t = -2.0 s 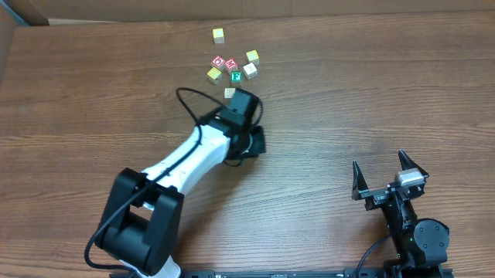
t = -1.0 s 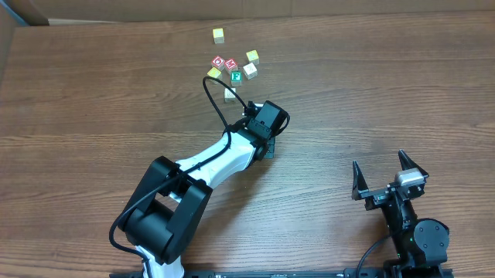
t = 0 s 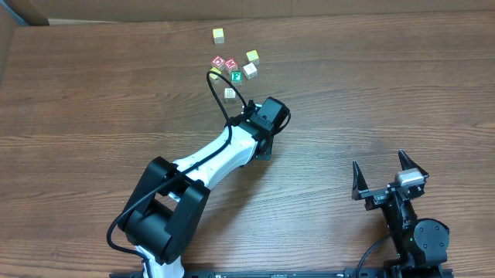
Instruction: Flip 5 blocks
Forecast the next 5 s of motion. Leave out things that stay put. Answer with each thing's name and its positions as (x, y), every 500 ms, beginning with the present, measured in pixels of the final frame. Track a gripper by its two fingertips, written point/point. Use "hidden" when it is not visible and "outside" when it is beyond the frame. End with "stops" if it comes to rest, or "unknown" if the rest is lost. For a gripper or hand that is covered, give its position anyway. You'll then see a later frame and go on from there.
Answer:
robot's left gripper: (248, 145)/(248, 145) (251, 140)/(251, 140) (245, 137)/(245, 137) (209, 81)/(209, 81) (194, 59)/(197, 58) (221, 80)/(237, 77) (218, 86)/(234, 84) (220, 92)/(236, 91) (224, 93)/(237, 92) (226, 94)/(235, 94) (226, 99)/(232, 99)

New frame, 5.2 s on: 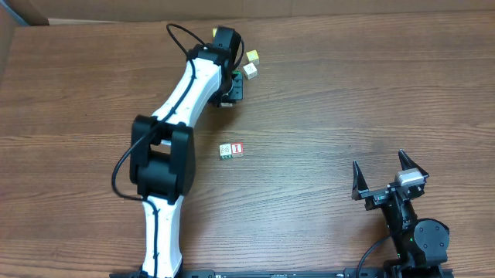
white wooden block: (227, 100) (209, 103) (196, 135) (203, 161) (208, 159) (211, 163) (210, 163) hidden hidden hidden hidden
robot's left gripper: (224, 98)/(230, 98) (205, 102)/(210, 101) (191, 135)/(196, 135) (201, 160)/(205, 159) (205, 159)/(210, 158) (200, 160)/(215, 156) (195, 149)/(200, 148) (196, 176)/(196, 176) (206, 181)/(206, 181) (211, 175)/(211, 175) (210, 178)/(210, 178)

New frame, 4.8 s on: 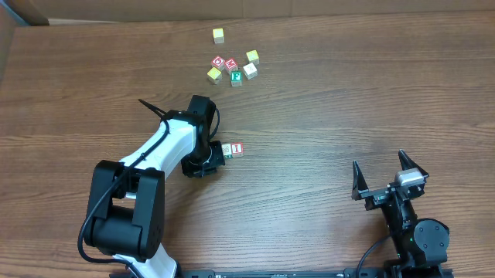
robot's left gripper: (212, 172)/(212, 172) (206, 169)/(206, 169) (200, 166)/(200, 166) (204, 172)/(204, 172) (205, 167)/(205, 167) (206, 163)/(206, 162) (207, 171)/(207, 171) (210, 164)/(210, 164) (209, 169)/(209, 169) (219, 167)/(219, 167) (219, 165)/(219, 164)

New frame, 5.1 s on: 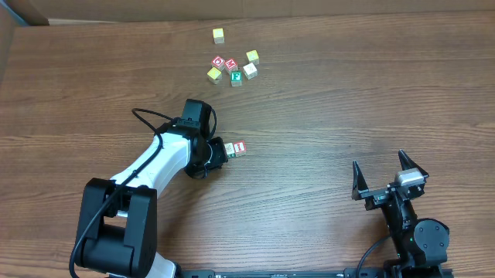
robot's left gripper: (219, 164)/(219, 164) (221, 165)/(222, 165) (264, 142)/(264, 142) (255, 141)/(255, 141) (254, 144)/(254, 144) (250, 149)/(250, 149) (247, 152)/(247, 152) (248, 150)/(248, 150) (237, 152)/(237, 152) (218, 175)/(218, 175) (215, 173)/(215, 173)

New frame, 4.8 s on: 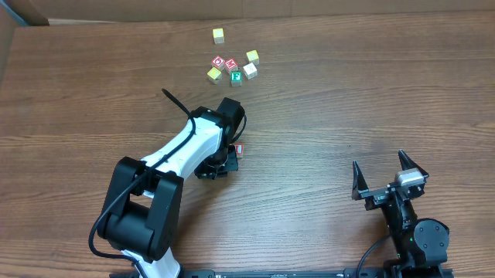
robot's left gripper: (216, 176)/(216, 176) (216, 169)/(216, 169) (216, 164)/(216, 164) (215, 162)/(215, 162) (214, 167)/(215, 167) (185, 147)/(185, 146) (192, 154)/(192, 154) (202, 151)/(202, 151) (204, 149)/(205, 149) (207, 147)/(207, 147) (207, 131)/(207, 131)

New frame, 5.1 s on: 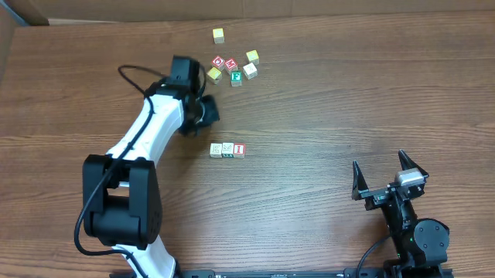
robot's left gripper: (210, 120)/(210, 120) (235, 127)/(235, 127) (227, 134)/(228, 134) (227, 138)/(227, 138) (227, 140)/(227, 140) (227, 139)/(227, 139) (199, 100)/(199, 100) (121, 125)/(140, 106) (108, 134)/(136, 105) stops

